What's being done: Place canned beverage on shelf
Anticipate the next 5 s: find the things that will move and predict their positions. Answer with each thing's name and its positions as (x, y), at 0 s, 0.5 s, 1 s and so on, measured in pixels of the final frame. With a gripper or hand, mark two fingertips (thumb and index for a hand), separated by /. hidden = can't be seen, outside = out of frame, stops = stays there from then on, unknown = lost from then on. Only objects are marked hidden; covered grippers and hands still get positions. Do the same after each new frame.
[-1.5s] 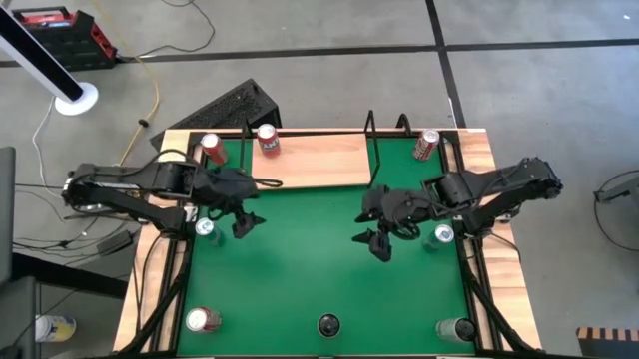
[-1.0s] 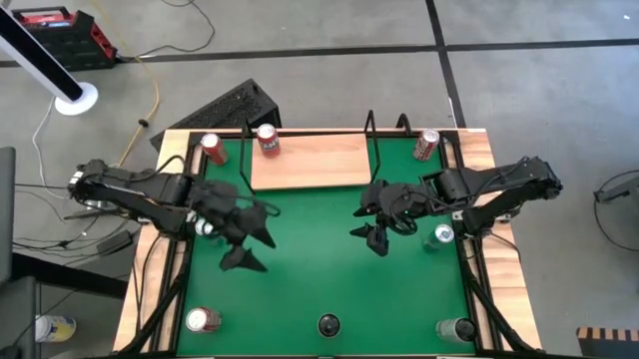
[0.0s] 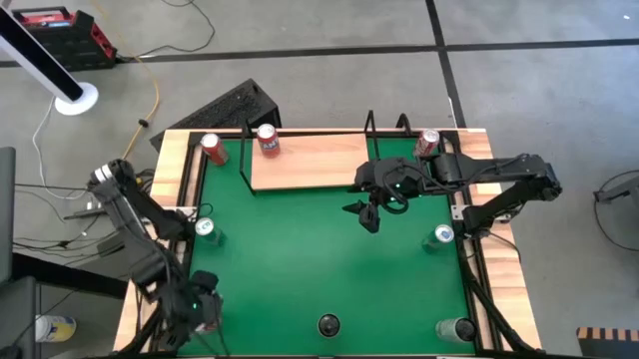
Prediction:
dark red soda can: (204, 320) (204, 320) (204, 320) (204, 320) (204, 320) (204, 320) (204, 320) (204, 319) (212, 312) (234, 292) (280, 249)
robot's left gripper: (206, 314)/(190, 343) (214, 313)/(198, 342) (212, 306)/(195, 334) (211, 304)/(196, 331) (206, 299)/(192, 325) (204, 298)/(190, 325) (204, 299)/(190, 326) (209, 306)/(192, 332) (214, 305)/(201, 325) (234, 286)/(225, 307) (280, 235)/(280, 256)
robot's right gripper: (343, 209)/(347, 191) (342, 208)/(347, 191) (342, 209)/(346, 191) (342, 209)/(346, 191) (342, 209)/(346, 191) (342, 209)/(346, 191) (342, 209)/(346, 191) (342, 210)/(346, 192) (342, 211)/(346, 194) (358, 218)/(360, 199) (391, 197)/(392, 177)

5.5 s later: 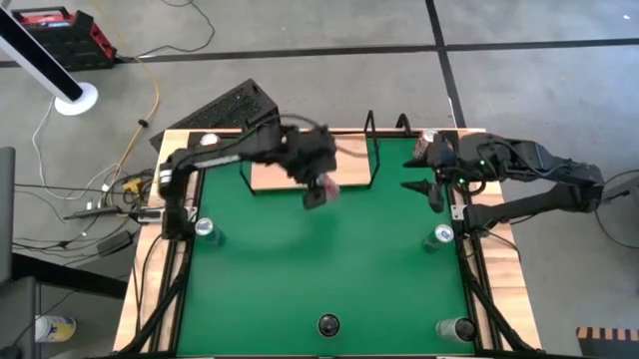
dark red soda can: (326, 186) (315, 150) (305, 138) (304, 137) (303, 141) stops
hand on the left: outside outside (274, 355)/(270, 336) (253, 353)/(270, 333) (253, 350)/(271, 332) (253, 348)/(271, 330) (253, 348)/(271, 327) (253, 348)/(271, 322) (253, 346)/(268, 318) (252, 346)/(267, 318) (246, 347)/(265, 320)
robot's left gripper: (321, 175)/(326, 193) (314, 140)/(318, 156) (303, 125)/(307, 142) (304, 126)/(306, 142) (303, 129)/(305, 145) (301, 134)/(303, 149) (300, 133)/(303, 150) (299, 130)/(302, 149) (298, 127)/(301, 146) stops
robot's right gripper: (400, 183)/(403, 165) (389, 175)/(394, 159) (381, 170)/(387, 155) (382, 164)/(389, 150) stops

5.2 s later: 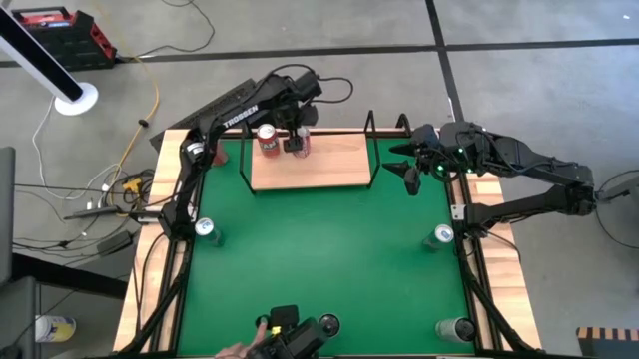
hand on the left: (243, 347)/(264, 320) (242, 357)/(250, 333) outside outside outside outside outside outside outside outside outside
robot's left gripper: (295, 125)/(297, 145) (291, 113)/(295, 135) (287, 121)/(291, 144) (276, 143)/(282, 169) (266, 166)/(270, 197) (248, 200)/(246, 231) (259, 234)/(253, 258) (266, 227)/(262, 251) (268, 218)/(267, 241) (270, 212)/(270, 232) (270, 209)/(271, 228)
robot's right gripper: (382, 164)/(389, 149) (382, 164)/(389, 149) (381, 169)/(387, 154) (363, 205)/(363, 185) (348, 212)/(346, 193) (321, 258)/(317, 241) (366, 281)/(371, 269) (426, 229)/(442, 224) (427, 234)/(445, 232) (435, 233)/(452, 228) (437, 226)/(451, 218)

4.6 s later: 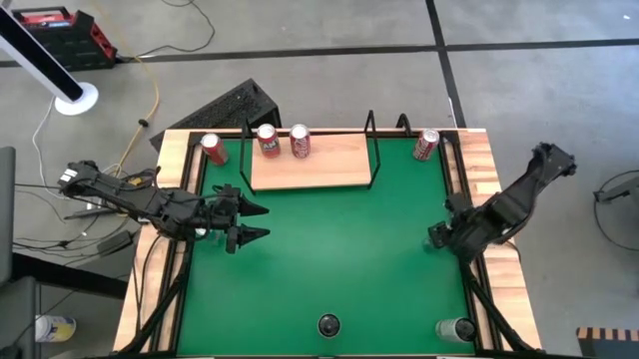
slim silver can: (437, 238) (437, 238) (437, 238) (437, 238) (437, 238) (437, 238) (437, 238) (440, 235) (441, 234) (412, 231) (383, 228)
robot's left gripper: (270, 212)/(270, 232) (271, 210)/(272, 229) (275, 215)/(277, 234) (276, 215)/(277, 234) (276, 216)/(277, 235) (276, 216)/(277, 235) (276, 217)/(276, 237) (276, 217)/(276, 237) (276, 217)/(276, 237) (276, 219)/(275, 239) (275, 227)/(272, 250)
robot's right gripper: (437, 231)/(453, 226) (436, 225)/(450, 217) (442, 232)/(456, 222) (438, 231)/(453, 222) (436, 229)/(450, 220) (436, 231)/(450, 221) (432, 234)/(451, 222) (432, 241)/(451, 229) (436, 240)/(449, 233) (427, 237)/(441, 230) (395, 234)/(409, 225)

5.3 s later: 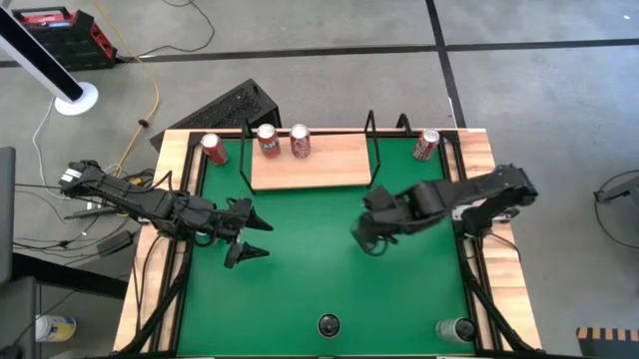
slim silver can: (365, 226) (338, 180) (334, 146) (333, 141) (330, 145) stops
robot's left gripper: (274, 231)/(270, 253) (275, 220)/(274, 243) (273, 188)/(281, 204) (274, 184)/(282, 201) (276, 186)/(282, 203) (276, 187)/(282, 206) (277, 189)/(281, 209) (277, 190)/(281, 211) (275, 190)/(278, 211) (267, 182)/(271, 203) (267, 176)/(272, 196)
robot's right gripper: (364, 224)/(378, 213) (336, 177)/(345, 163) (337, 143)/(342, 129) (332, 145)/(336, 132) (332, 148)/(336, 135) (331, 149)/(337, 135) (330, 151)/(336, 136) (331, 143)/(337, 126) (333, 158)/(336, 144) (344, 156)/(346, 141) (337, 158)/(341, 145)

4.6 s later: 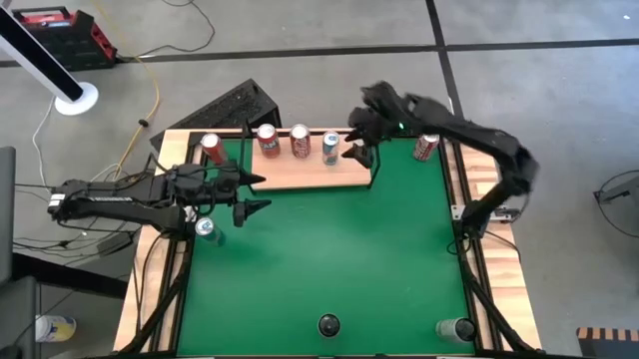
robot's right gripper: (341, 154)/(345, 140) (335, 160)/(338, 149) (329, 156)/(329, 156) (332, 152)/(332, 152) (332, 146)/(332, 146) (331, 148)/(331, 148) (331, 141)/(331, 141) (337, 140)/(337, 140) (337, 141)/(337, 141) (332, 139)/(332, 139) (331, 139)/(331, 139)

